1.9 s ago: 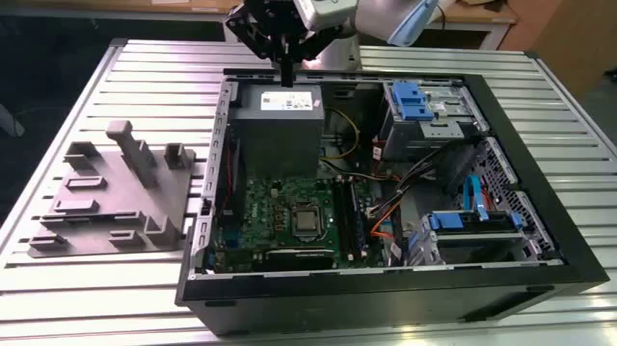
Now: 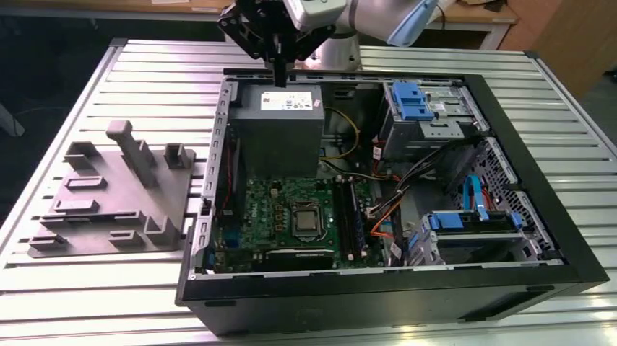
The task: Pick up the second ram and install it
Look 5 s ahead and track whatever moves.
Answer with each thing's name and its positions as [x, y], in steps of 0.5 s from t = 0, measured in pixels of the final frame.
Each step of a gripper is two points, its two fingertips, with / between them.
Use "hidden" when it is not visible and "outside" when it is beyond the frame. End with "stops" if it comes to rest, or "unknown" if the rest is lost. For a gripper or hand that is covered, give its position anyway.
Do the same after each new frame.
gripper: [282, 83]/[282, 83] [270, 83]/[269, 83] [255, 83]/[255, 83] [243, 84]/[242, 84] [233, 87]/[233, 87] [220, 90]/[220, 90] [207, 92]/[207, 92] [200, 93]/[199, 93] [192, 95]/[192, 95] [185, 96]/[185, 96] [179, 97]/[179, 97]

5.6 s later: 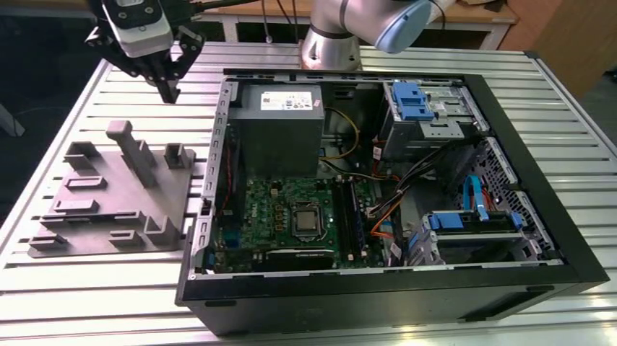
gripper: [172, 98]/[172, 98] [169, 100]/[169, 100] [167, 102]/[166, 102] [163, 105]/[163, 105] [160, 108]/[160, 108] [155, 112]/[155, 112] [151, 115]/[150, 115] [146, 118]/[146, 118] [141, 121]/[141, 121] [135, 124]/[135, 124] [128, 127]/[128, 127]

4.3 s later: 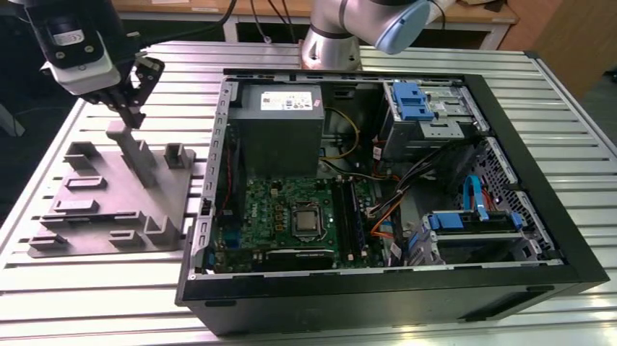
gripper: [138, 123]/[138, 123] [131, 126]/[131, 126] [124, 129]/[123, 129] [118, 134]/[118, 134] [112, 138]/[112, 138] [104, 142]/[103, 142] [96, 147]/[95, 147] [88, 151]/[88, 151] [82, 154]/[82, 154] [78, 157]/[78, 157] [76, 160]/[76, 160]

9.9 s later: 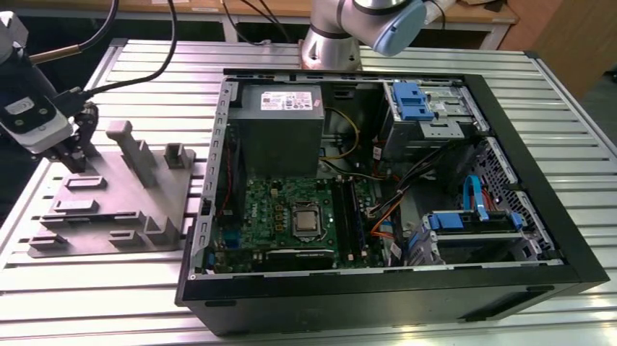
gripper: [79, 168]/[79, 168] [79, 169]/[79, 169] [80, 170]/[79, 170] [80, 171]/[80, 172] [81, 173]/[81, 173] [82, 175]/[82, 175] [83, 177]/[83, 177] [83, 178]/[83, 179] stops

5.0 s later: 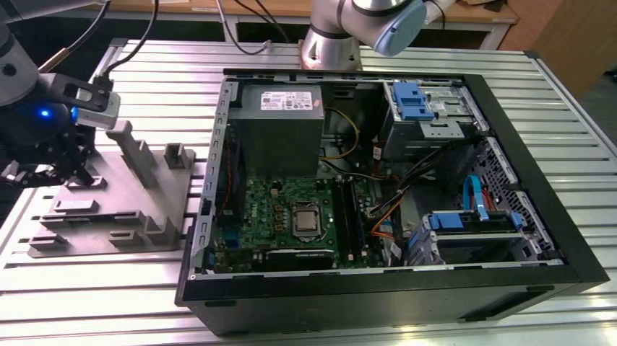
gripper: [85, 183]/[85, 183] [85, 184]/[85, 184] [85, 185]/[85, 185] [85, 186]/[85, 187] [85, 187]/[85, 187] [84, 190]/[84, 190] [81, 197]/[81, 197] [81, 202]/[81, 202] [80, 206]/[80, 206] stops

